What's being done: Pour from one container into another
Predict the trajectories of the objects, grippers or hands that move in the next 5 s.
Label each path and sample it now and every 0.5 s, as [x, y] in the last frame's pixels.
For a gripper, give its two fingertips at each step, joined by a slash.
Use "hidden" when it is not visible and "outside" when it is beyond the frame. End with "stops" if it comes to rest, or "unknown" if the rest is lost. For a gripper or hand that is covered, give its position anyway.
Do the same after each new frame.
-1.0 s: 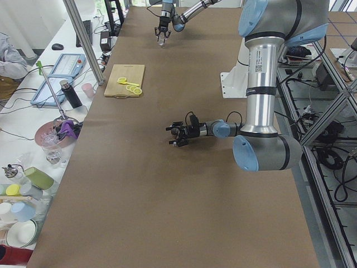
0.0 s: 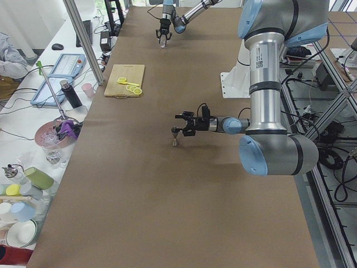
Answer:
robot's left gripper: [175, 129]/[175, 117] [177, 120]/[178, 107] [180, 109]/[180, 99] [181, 102]/[182, 94] [166, 102]/[171, 94] [146, 124]/[151, 113] [147, 164]/[145, 147] [156, 185]/[153, 166] [153, 199]/[161, 180] [165, 212]/[172, 192] [169, 218]/[175, 197]
robot's right gripper: [166, 46]/[161, 45] [166, 46]/[161, 45] [166, 47]/[160, 45] [168, 46]/[158, 44] [167, 45]/[157, 43] [159, 39]/[149, 36] [144, 24]/[137, 19] [141, 13]/[138, 8] [149, 8]/[149, 3] [161, 8]/[162, 3] [171, 8]/[172, 3]

